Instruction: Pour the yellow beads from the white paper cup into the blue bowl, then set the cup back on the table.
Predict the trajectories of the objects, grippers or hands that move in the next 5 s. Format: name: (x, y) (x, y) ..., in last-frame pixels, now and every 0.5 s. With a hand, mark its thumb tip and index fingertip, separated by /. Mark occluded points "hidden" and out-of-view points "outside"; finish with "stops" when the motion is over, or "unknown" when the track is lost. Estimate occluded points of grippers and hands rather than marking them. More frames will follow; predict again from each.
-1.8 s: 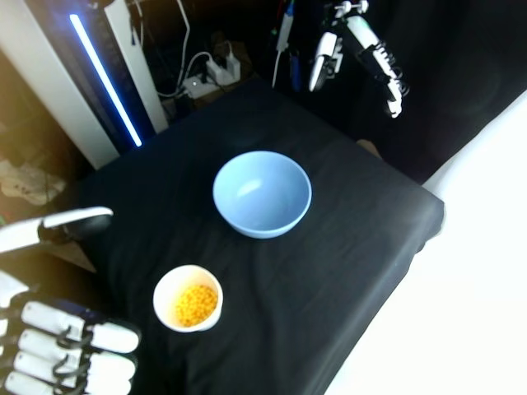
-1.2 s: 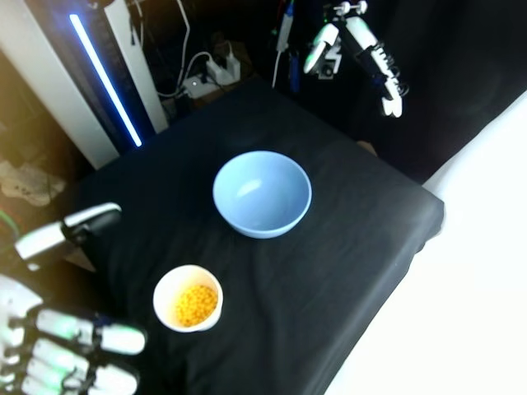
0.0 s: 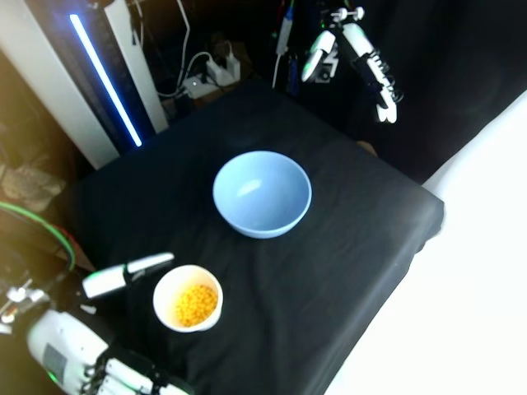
white paper cup: (189, 299) (189, 299) (189, 299) (189, 299) (189, 302) (195, 282) (191, 272) (206, 239) (222, 226) (231, 218) (238, 211)
yellow beads: (195, 305) (195, 305) (195, 305) (195, 305) (196, 307) (201, 289) (194, 281) hidden hidden hidden hidden
left robot hand: (171, 258)/(189, 392) (187, 248)/(218, 384) (194, 247)/(226, 386) (195, 247)/(237, 354) (201, 269)/(227, 336) (201, 258)/(231, 312) (191, 251)/(228, 301) (196, 235)/(249, 272) (211, 222)/(262, 256) (215, 220)/(271, 237) (219, 217)/(280, 217)
right robot hand: (305, 80)/(382, 120) (305, 82)/(381, 120) (303, 85)/(380, 122) (299, 86)/(375, 124) (300, 85)/(376, 124) (300, 86)/(374, 125) (298, 90)/(371, 128) (298, 89)/(368, 129) (297, 91)/(367, 130) (295, 94)/(366, 132) (293, 96)/(366, 134)

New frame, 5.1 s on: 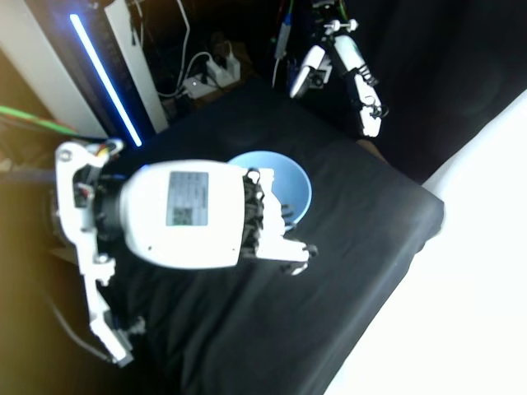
white paper cup: hidden (245, 205) (242, 210) (241, 219) (241, 228) (241, 231) (242, 230) (242, 230) (243, 228) (242, 225) (232, 228)
left robot hand: (220, 216)/(282, 211) (223, 214)/(284, 207) (222, 222)/(278, 219) (221, 236)/(277, 240) (219, 250)/(276, 261) (219, 254)/(277, 268) (220, 253)/(279, 264) (221, 253)/(279, 263) (222, 253)/(280, 261) (221, 250)/(279, 257) (210, 250)/(269, 262)

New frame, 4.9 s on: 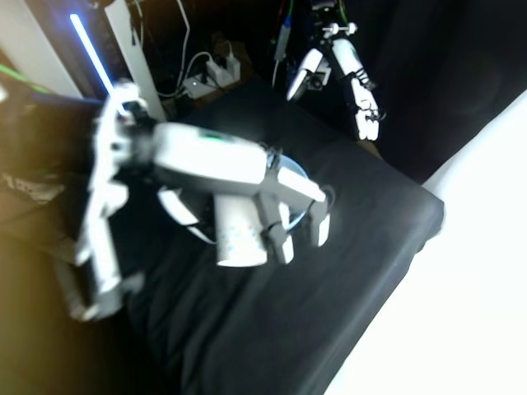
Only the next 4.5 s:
white paper cup: (239, 220) (203, 261) (181, 277) (152, 286) (156, 286) (159, 286) (162, 291) (162, 296) (163, 299) (162, 301)
left robot hand: (217, 244)/(276, 253) (180, 274)/(240, 298) (167, 259)/(221, 311) (145, 264)/(199, 318) (152, 263)/(200, 314) (160, 262)/(201, 310) (165, 262)/(198, 314) (171, 264)/(205, 333) (160, 249)/(199, 350) (146, 235)/(186, 356)
right robot hand: (290, 99)/(362, 138) (288, 100)/(361, 140) (290, 100)/(362, 140) (288, 102)/(358, 142) (288, 102)/(356, 142) (287, 103)/(354, 143) (286, 104)/(353, 144) stops

